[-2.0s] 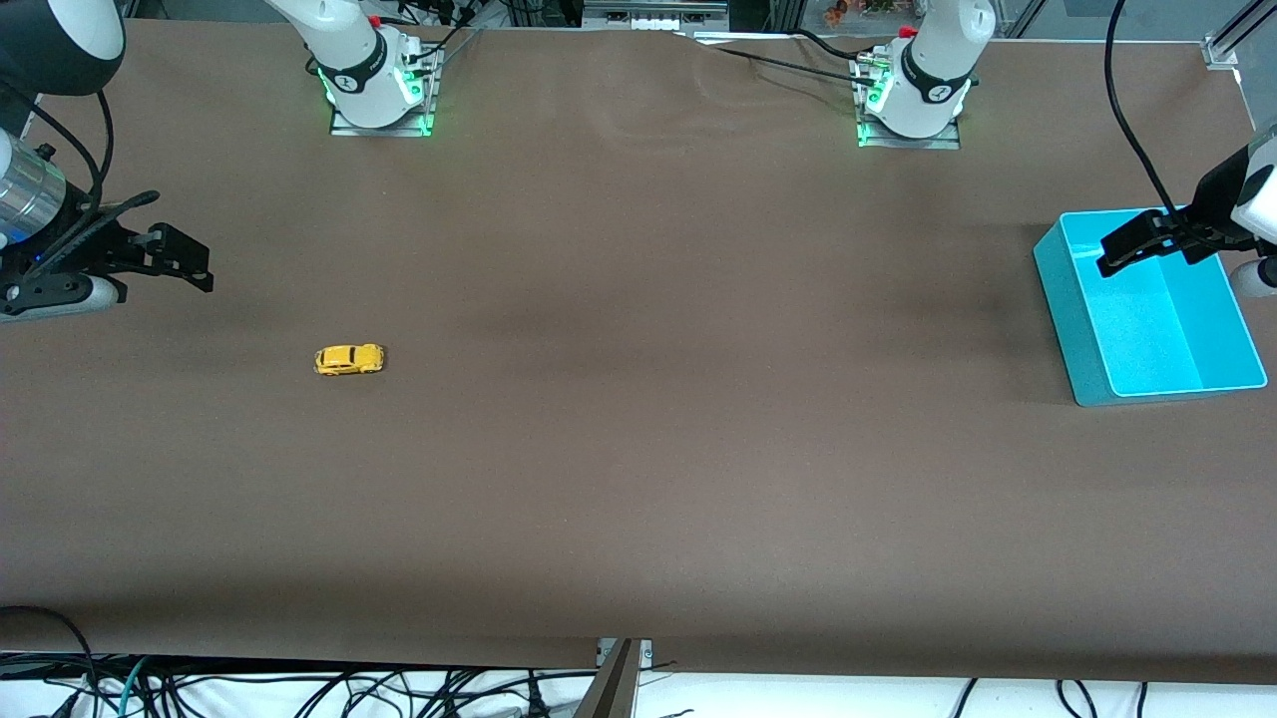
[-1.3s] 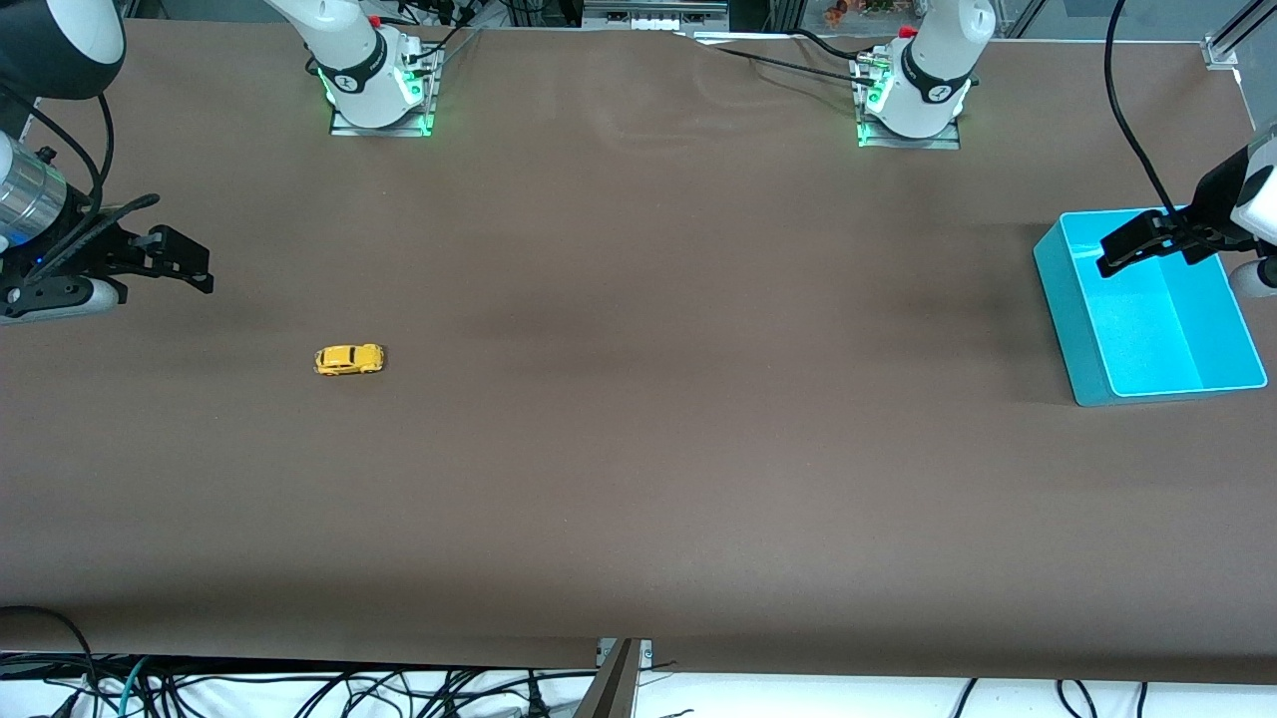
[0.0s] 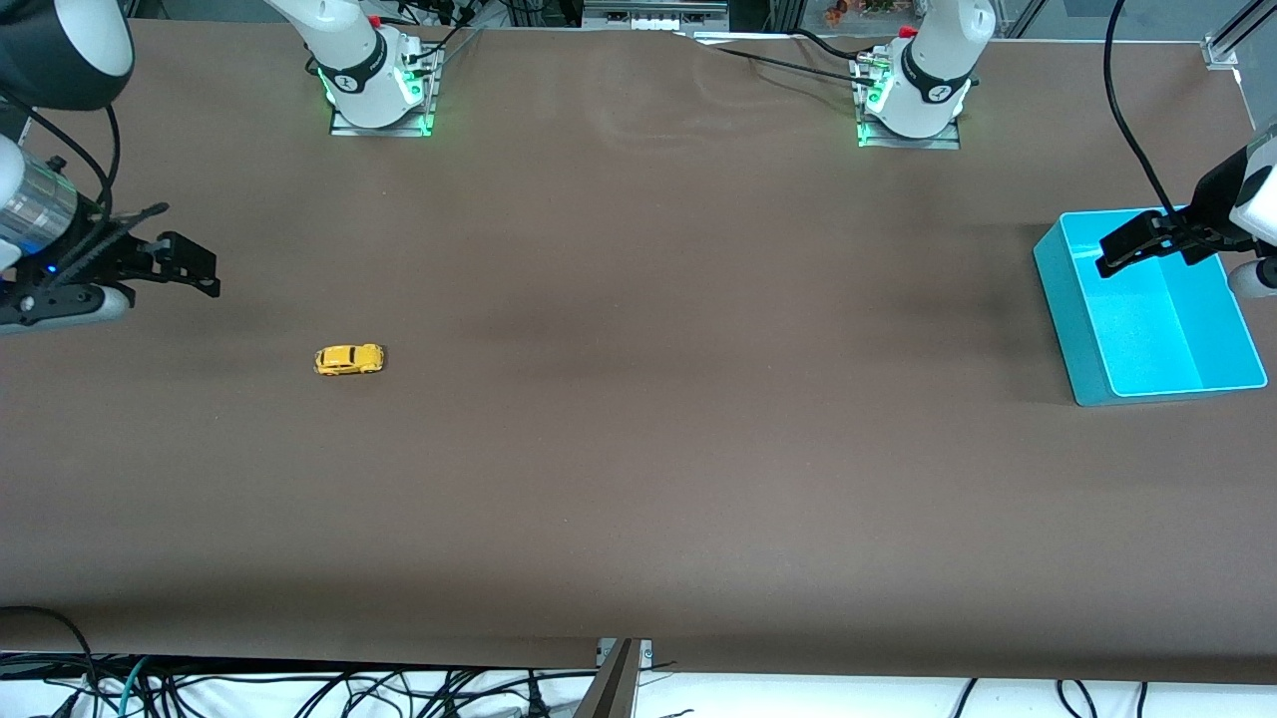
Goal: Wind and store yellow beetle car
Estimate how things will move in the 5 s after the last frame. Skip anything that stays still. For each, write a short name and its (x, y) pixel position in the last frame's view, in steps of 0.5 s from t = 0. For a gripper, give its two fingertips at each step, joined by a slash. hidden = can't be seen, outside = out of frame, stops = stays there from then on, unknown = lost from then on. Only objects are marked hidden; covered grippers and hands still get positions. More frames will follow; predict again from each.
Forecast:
yellow toy beetle car: (349, 359) (349, 359) (349, 359) (349, 359) (349, 359) (349, 359) (349, 359) (349, 360) (348, 363) (341, 364) (315, 366)
robot's right gripper: (135, 300)/(212, 290) (188, 312)/(259, 298) (244, 373)/(293, 329) (293, 391)/(317, 338) (321, 386)/(332, 335) (331, 381)/(337, 333) (331, 385)/(335, 338) (334, 382)/(337, 345) (337, 376)/(339, 353) (336, 376)/(338, 354) (303, 377)/(307, 355)

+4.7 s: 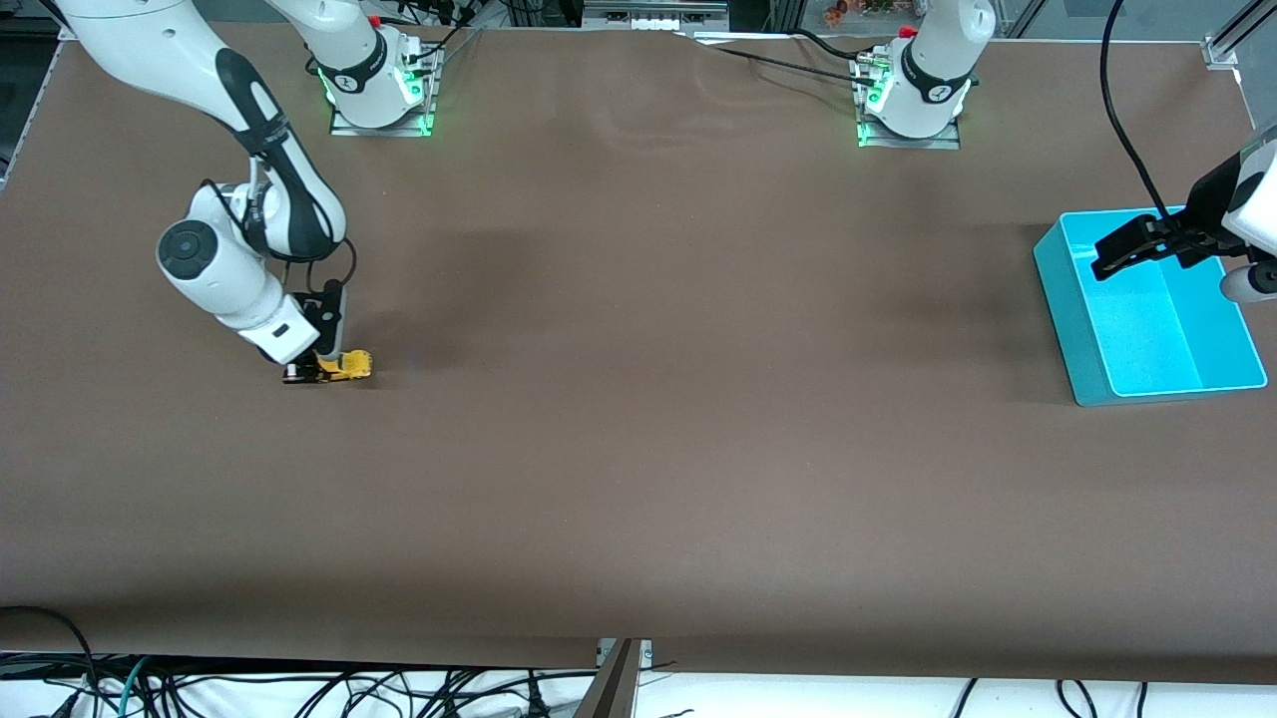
yellow toy beetle car: (337, 365) (293, 367) (255, 369) (276, 370) (376, 375) (609, 392) (844, 409) (978, 416) (1052, 419) (1066, 419) (1066, 419)
robot's left gripper: (1100, 272)/(1177, 259) (1099, 272)/(1177, 259) (1099, 272)/(1177, 260) (1099, 272)/(1177, 260) (1099, 272)/(1177, 260) (1099, 272)/(1177, 260) (1106, 273)/(1184, 260) (1105, 275)/(1183, 262) (1103, 284)/(1179, 270) (1092, 348)/(1145, 307) (1083, 430)/(1096, 374)
robot's right gripper: (322, 376)/(325, 355) (279, 377)/(285, 356) (236, 377)/(243, 356) (236, 379)/(244, 352) (231, 398)/(245, 351) (203, 413)/(218, 361) (160, 436)/(191, 379) (157, 425)/(213, 375) (195, 381)/(264, 359) (200, 376)/(273, 359) (120, 379)/(204, 366)

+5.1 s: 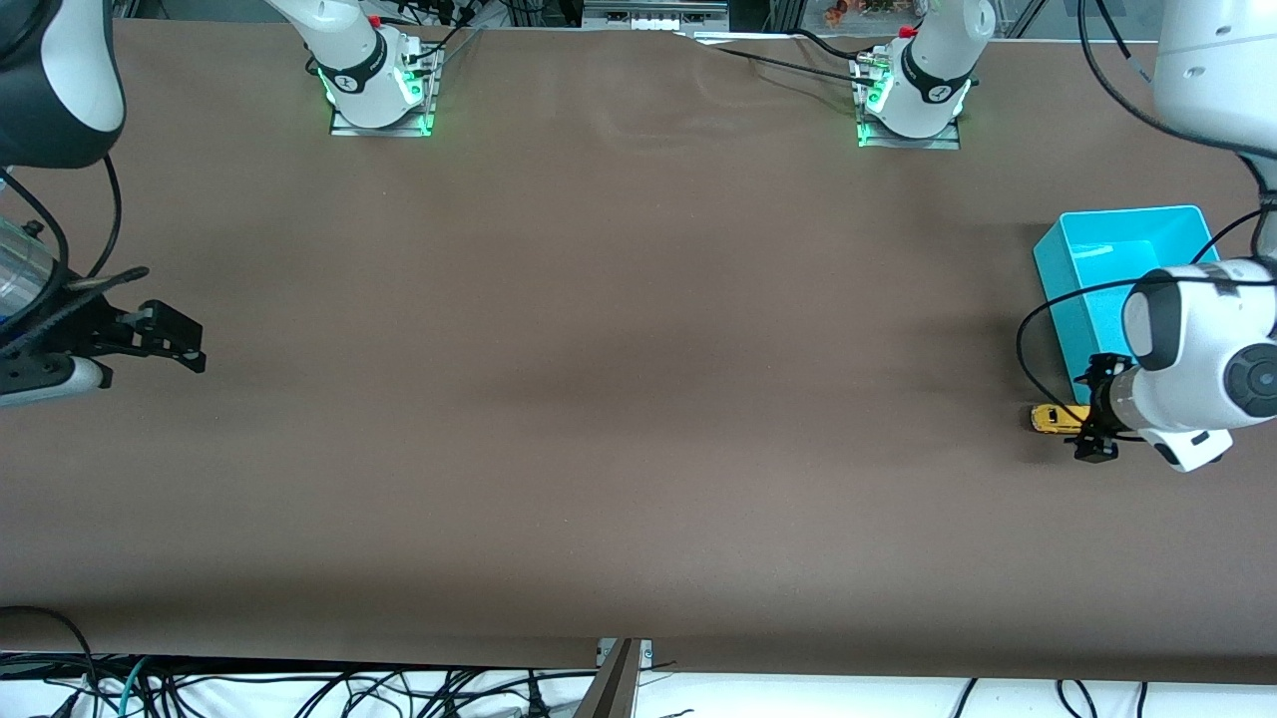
yellow toy beetle car: (1066, 419) (1066, 419) (1066, 419) (1066, 419) (1073, 421) (1095, 419) (1155, 365) (1193, 313) (1139, 255) (1118, 259) (1108, 272)
robot's left gripper: (1073, 438)/(1081, 382) (1077, 447)/(1076, 392) (1062, 443)/(1056, 391) (1067, 436)/(1061, 394) (1068, 432)/(1064, 408) (1096, 434)/(1090, 406) (1156, 378)/(1153, 349) (1197, 325)/(1191, 299) (1143, 262)/(1137, 239) (1122, 271)/(1117, 249) (1109, 285)/(1103, 254)
robot's right gripper: (112, 378)/(197, 364) (89, 324)/(175, 313) (105, 281)/(186, 275) (115, 272)/(194, 267) stops

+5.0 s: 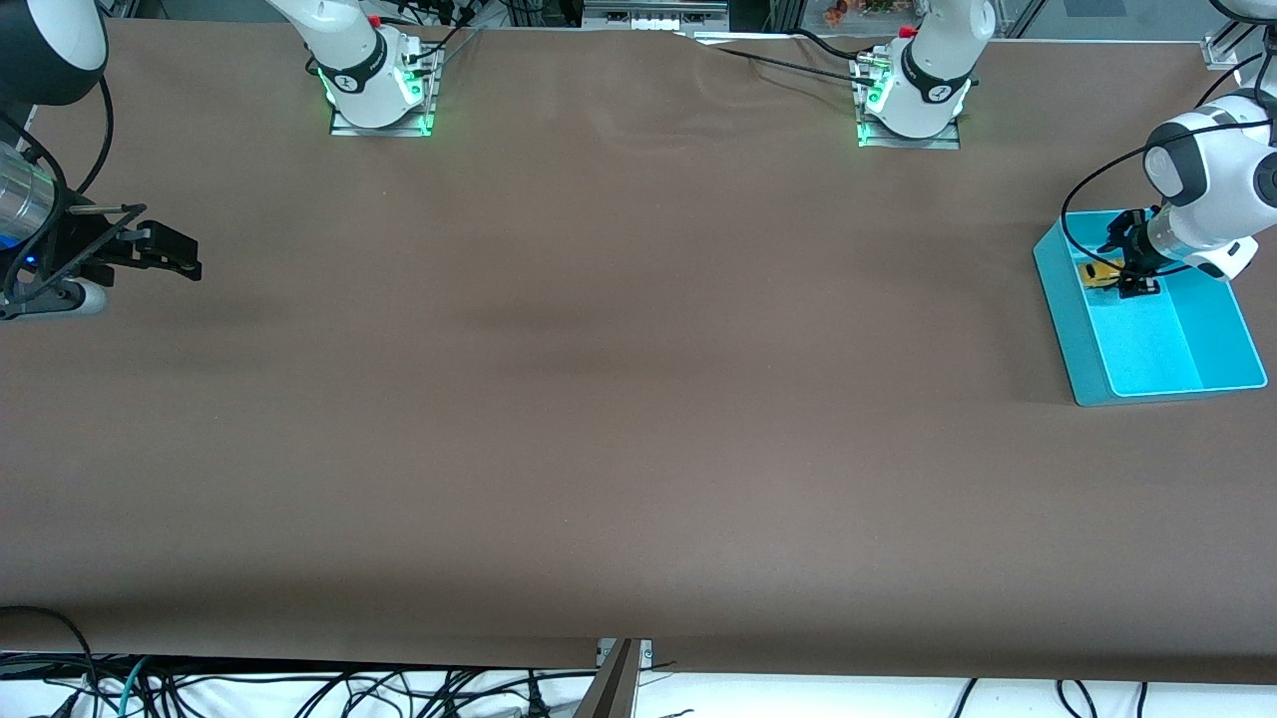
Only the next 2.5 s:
robot's left gripper: (1110, 287)/(1103, 254) (1171, 301)/(1160, 248) (1210, 305)/(1204, 242) (1114, 298)/(1146, 242) (1088, 260)/(1156, 229) (1107, 231)/(1184, 212)

